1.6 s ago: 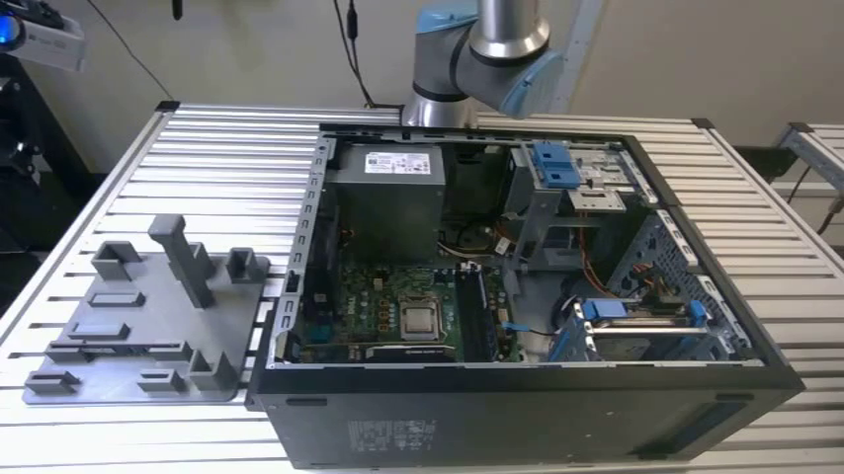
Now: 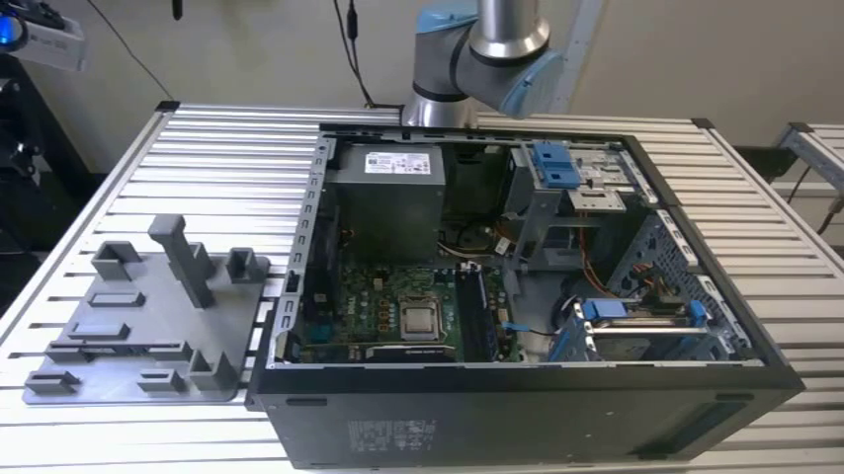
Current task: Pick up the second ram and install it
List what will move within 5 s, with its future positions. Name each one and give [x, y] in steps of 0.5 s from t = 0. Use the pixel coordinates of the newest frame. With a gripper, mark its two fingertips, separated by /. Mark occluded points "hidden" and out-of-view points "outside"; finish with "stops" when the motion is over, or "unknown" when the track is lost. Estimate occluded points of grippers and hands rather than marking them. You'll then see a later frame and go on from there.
gripper: [41, 217]/[19, 251] [45, 221]/[22, 255] [49, 226]/[27, 261] [53, 232]/[32, 266] [57, 237]/[36, 271] [62, 243]/[42, 277] [67, 249]/[48, 283] [70, 254]/[51, 288] [72, 257]/[54, 291] [76, 262]/[58, 296] [76, 264]/[58, 297]

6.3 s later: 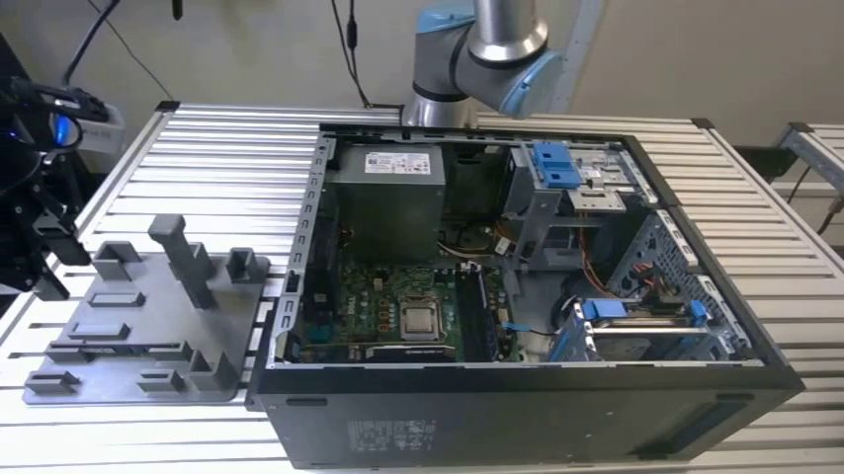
gripper: [79, 266]/[61, 299] [80, 267]/[62, 300] [81, 268]/[64, 301] [83, 270]/[65, 303] [85, 274]/[68, 307] [89, 279]/[72, 312] [93, 284]/[77, 317] [96, 288]/[80, 321] [99, 292]/[83, 325] [102, 297]/[86, 329] [105, 302]/[90, 334]

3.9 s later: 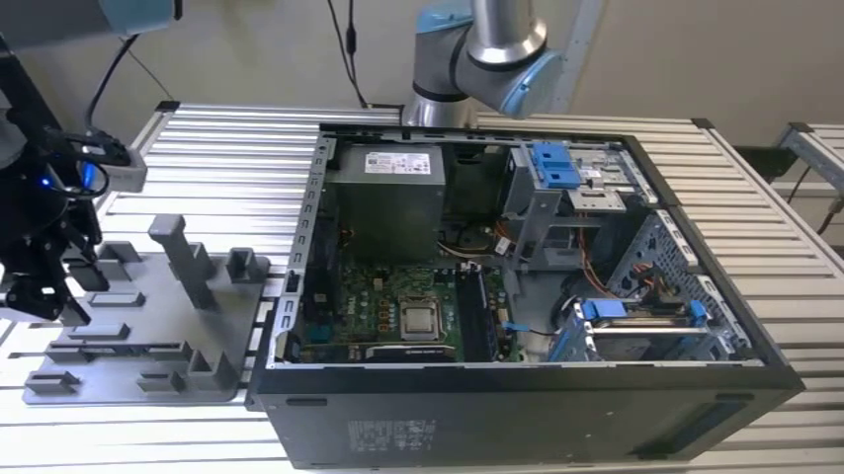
gripper: [98, 291]/[83, 324] [101, 296]/[86, 329] [104, 301]/[89, 333] [108, 305]/[93, 337] [110, 309]/[96, 341] [113, 313]/[99, 344] [116, 316]/[102, 348] [119, 320]/[106, 351] [121, 323]/[108, 354] [123, 326]/[110, 357] [124, 329]/[112, 360]

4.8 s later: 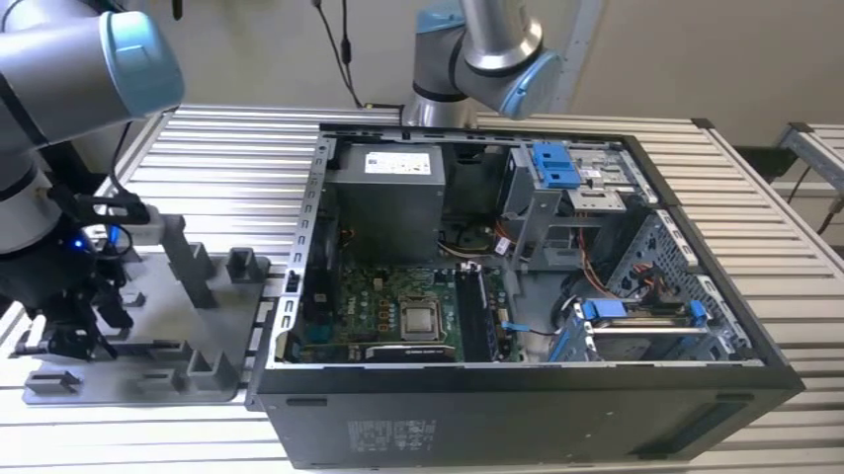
gripper: [124, 328]/[111, 359] [125, 331]/[113, 361] [126, 333]/[113, 364] [126, 334]/[114, 365] [126, 334]/[114, 365] [124, 340]/[117, 359] [122, 345]/[119, 354] stops

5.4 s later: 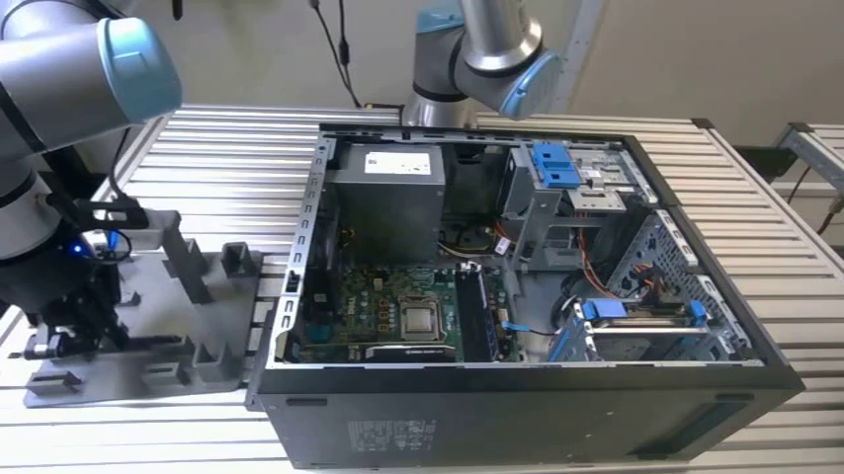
RAM stick: [115, 345] [112, 341] [110, 338] [109, 335] [107, 333] [106, 331] [104, 328] [101, 325] [99, 322] [96, 318] [94, 314]
gripper: [119, 346]/[118, 349] [116, 342]/[114, 345] [113, 338]/[112, 342] [112, 337]/[110, 340] [111, 335]/[109, 339] [110, 333]/[108, 336] [108, 330]/[107, 333] [107, 326]/[106, 330] [106, 323]/[104, 326] [102, 319]/[101, 322] [99, 315]/[97, 318]

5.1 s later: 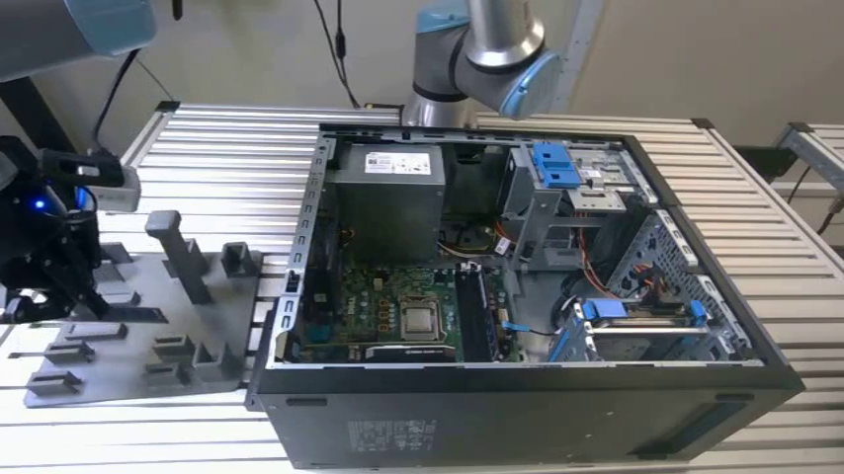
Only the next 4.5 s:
RAM stick: [94, 313] [90, 310] [87, 306] [84, 302] [82, 298] [79, 295] [76, 290] [73, 286] [70, 283] [68, 279]
gripper: [99, 314]/[97, 318] [96, 311]/[94, 314] [93, 307]/[90, 311] [89, 303]/[87, 307] [86, 299]/[84, 303] [83, 295]/[81, 299] [79, 292]/[77, 295] [76, 287]/[74, 291] [72, 283]/[70, 287] [68, 279]/[66, 282]

